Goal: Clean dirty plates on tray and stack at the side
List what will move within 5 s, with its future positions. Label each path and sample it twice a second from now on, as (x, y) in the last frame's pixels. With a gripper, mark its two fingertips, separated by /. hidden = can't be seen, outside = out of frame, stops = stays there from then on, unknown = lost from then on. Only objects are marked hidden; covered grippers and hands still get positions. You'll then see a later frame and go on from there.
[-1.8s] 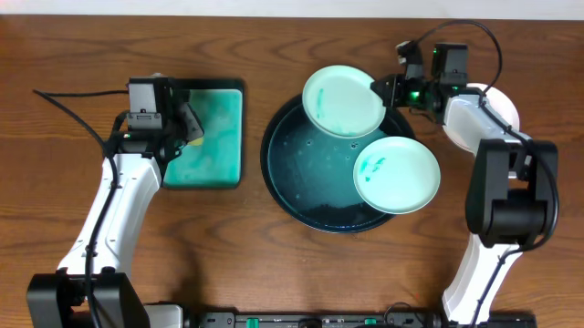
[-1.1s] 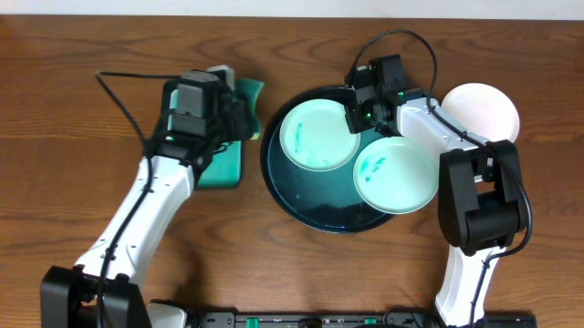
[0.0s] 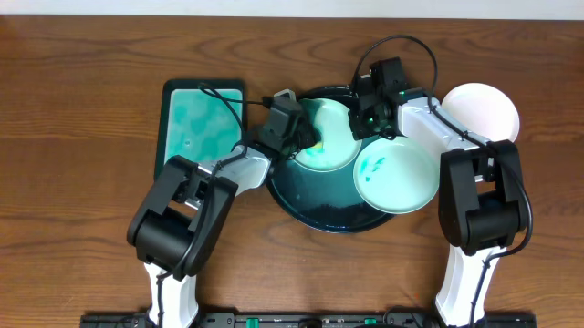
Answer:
green and yellow sponge: (308, 132) (297, 124) (306, 115) (316, 121) (315, 131) (311, 140) (306, 127) (306, 131) (305, 133) (310, 141) (286, 138)
robot's left gripper: (315, 119)/(317, 119) (293, 117)/(295, 116) (326, 99)/(328, 98) (322, 117)/(323, 115) (320, 127)/(321, 125) (309, 140)/(310, 138) (298, 127)/(300, 126) (315, 123)/(317, 123) (305, 125)/(307, 125) (325, 137)/(327, 136) (300, 127)/(302, 127)

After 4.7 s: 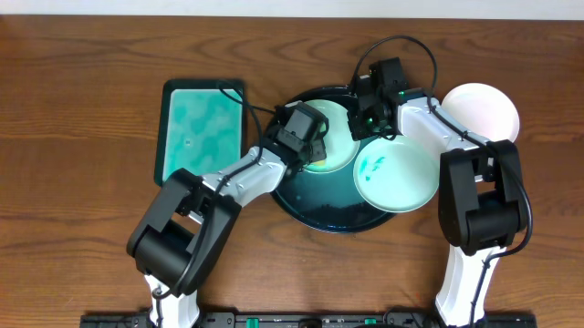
mint green plate: (320, 136) (322, 131) (324, 126) (330, 119) (335, 116) (330, 123) (328, 134) (323, 140) stops
green and yellow sponge: (312, 144) (273, 134) (235, 125) (210, 121) (207, 123) (214, 120) (232, 114) (272, 103) (304, 105) (308, 111) (301, 102)
robot's left gripper: (318, 137)/(321, 137) (303, 123)/(305, 123) (244, 87)/(247, 87) (203, 108)/(205, 107) (200, 109)/(203, 108) (200, 110)/(203, 109) (221, 105)/(223, 104) (284, 94)/(286, 94) (318, 99)/(320, 99) (312, 105)/(314, 106) (302, 109)/(304, 110)
robot's right gripper: (354, 127)/(354, 127) (354, 126)/(354, 126) (352, 121)/(352, 121) (362, 89)/(362, 89) (361, 88)/(361, 88) (358, 93)/(358, 93) (364, 104)/(364, 104) (352, 124)/(352, 124) stops

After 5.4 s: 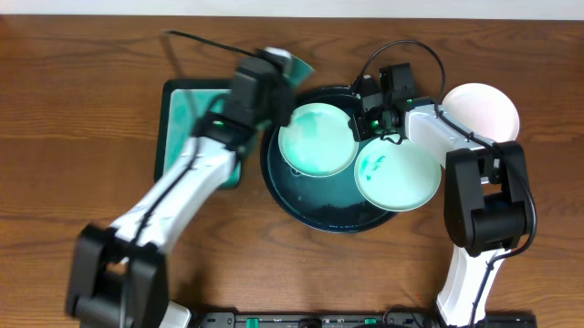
mint green plate: (318, 139) (331, 117) (346, 100) (354, 94) (352, 102) (405, 101) (483, 101) (485, 118) (480, 118) stops
mint green plate: (398, 172) (398, 172) (398, 172) (398, 172) (398, 172) (398, 172) (398, 172) (398, 172) (398, 172) (394, 168) (388, 162)
green and yellow sponge: (294, 80) (210, 95) (196, 106) stops
robot's left gripper: (287, 75)/(289, 76) (195, 84)/(197, 84) (195, 96)/(197, 96) stops
robot's right gripper: (350, 124)/(350, 124) (359, 91)/(359, 91) (353, 65)/(353, 65) (347, 65)/(347, 65) (355, 83)/(355, 83) (436, 62)/(436, 62) (530, 117)/(530, 117) (503, 109)/(524, 125) (436, 151)/(463, 163) (412, 176)/(444, 188) (424, 172)/(426, 173)

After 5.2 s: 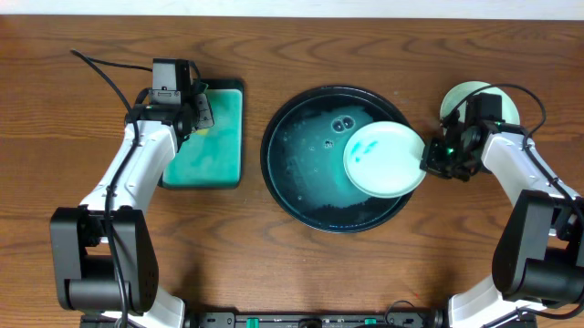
mint green plate: (385, 159) (365, 154) (346, 148) (337, 147) (336, 149) (335, 151) (335, 151) (330, 152) stops
green and yellow sponge: (198, 109) (203, 118) (207, 126) (224, 124) (250, 115) (276, 106) (332, 140) (314, 147) (305, 130) (320, 142) (316, 139)
robot's left gripper: (195, 98)/(197, 97) (198, 99)/(201, 98) (206, 120)/(208, 119) (202, 118)/(204, 118) (201, 86)/(203, 86) (276, 97)/(278, 97) (344, 134)/(346, 134) (311, 134)/(313, 134) (314, 116)/(316, 116) (342, 133)/(344, 133) (315, 136)/(317, 136)
robot's right gripper: (422, 166)/(422, 166) (392, 136)/(392, 136) (379, 142)/(379, 142) (372, 156)/(372, 156) (372, 153)/(372, 153) (370, 152)/(370, 152) (370, 152)/(370, 152) stops

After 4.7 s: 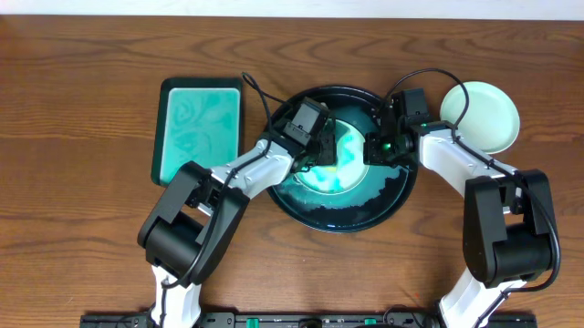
mint green plate: (329, 156) (329, 156) (329, 156) (333, 152) (346, 137) (361, 121) (375, 100) (369, 81) (364, 96) (362, 117) (363, 106)
green and yellow sponge: (327, 147) (309, 134) (260, 113) (208, 126) (202, 134) (198, 140) stops
robot's left gripper: (335, 143)/(337, 143) (304, 128)/(306, 129) (263, 99)/(265, 99) (200, 116)/(202, 115) (187, 111)/(209, 104) (179, 105)/(211, 94) stops
robot's right gripper: (365, 154)/(365, 154) (366, 154)/(366, 154) (366, 154)/(366, 154) (366, 154)/(366, 154) (374, 152)/(374, 152) (394, 107)/(394, 107) (382, 70)/(382, 70) (365, 53)/(365, 53) (360, 67)/(360, 67) (354, 63)/(354, 63) (362, 74)/(362, 74)

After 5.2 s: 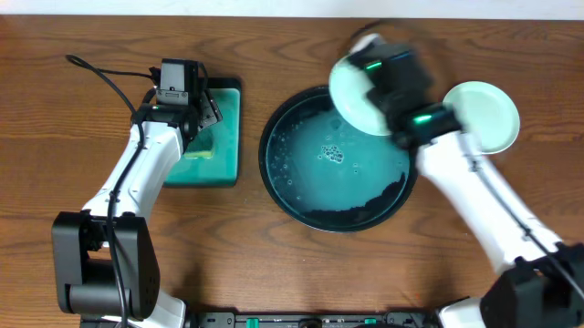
mint green plate: (364, 95) (438, 95) (494, 99) (481, 117) (481, 117) hidden (481, 117) stops
robot's right gripper: (398, 68)/(398, 68) (501, 91)/(501, 91) (529, 118)/(529, 118) (510, 113)/(533, 142) (456, 111)/(502, 124) (396, 124)/(444, 121) (396, 140)/(443, 137) (407, 157)/(455, 150) (408, 181)/(458, 171) (410, 186)/(462, 176) (409, 191)/(458, 183)

